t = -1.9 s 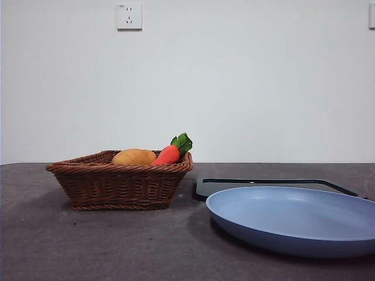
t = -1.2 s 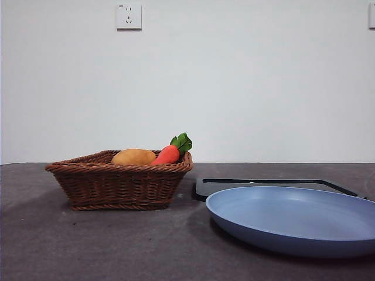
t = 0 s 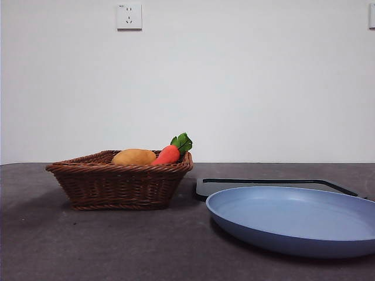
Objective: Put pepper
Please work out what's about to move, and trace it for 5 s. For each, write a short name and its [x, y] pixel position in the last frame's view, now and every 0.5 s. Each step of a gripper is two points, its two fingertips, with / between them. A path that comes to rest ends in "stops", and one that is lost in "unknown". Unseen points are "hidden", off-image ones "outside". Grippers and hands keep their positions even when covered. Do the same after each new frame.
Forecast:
blue plate: [301, 221] [301, 221] [301, 221] [301, 221] [300, 222] [301, 163] [310, 74] [311, 58] [312, 55] [312, 55] [294, 89]
green pepper: hidden hidden hidden hidden hidden hidden hidden hidden hidden [124, 156] [150, 84]
left gripper: outside outside outside outside outside [32, 65]/[66, 41] [87, 110]/[122, 98] [95, 166]/[130, 160] [105, 180]/[126, 177] [109, 163]/[126, 161] [132, 85]/[154, 84]
right gripper: outside outside [354, 138]/[374, 139] [348, 184]/[374, 188] [351, 210]/[369, 216] [360, 151]/[369, 157] [373, 58]/[374, 64] outside outside outside [350, 95]/[358, 101]

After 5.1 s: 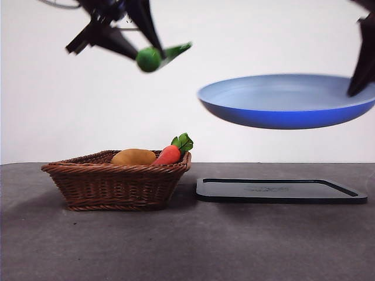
blue plate: [288, 101] [239, 127] [242, 130] [255, 131] [278, 167] [278, 179] stops
green pepper: [160, 57] [208, 105] [215, 120] [235, 122] [265, 161] [267, 174] stops
left gripper: [141, 59]/[164, 58] [190, 113]/[212, 111] [187, 120]/[215, 119] [186, 32]/[211, 13] outside outside outside outside outside outside outside
right gripper: [350, 95]/[358, 101] [304, 122]/[311, 127] [308, 124]/[315, 128] [316, 128]/[323, 132] [330, 167]/[336, 171] [325, 176]/[336, 182] [323, 174]/[340, 183] outside outside outside outside

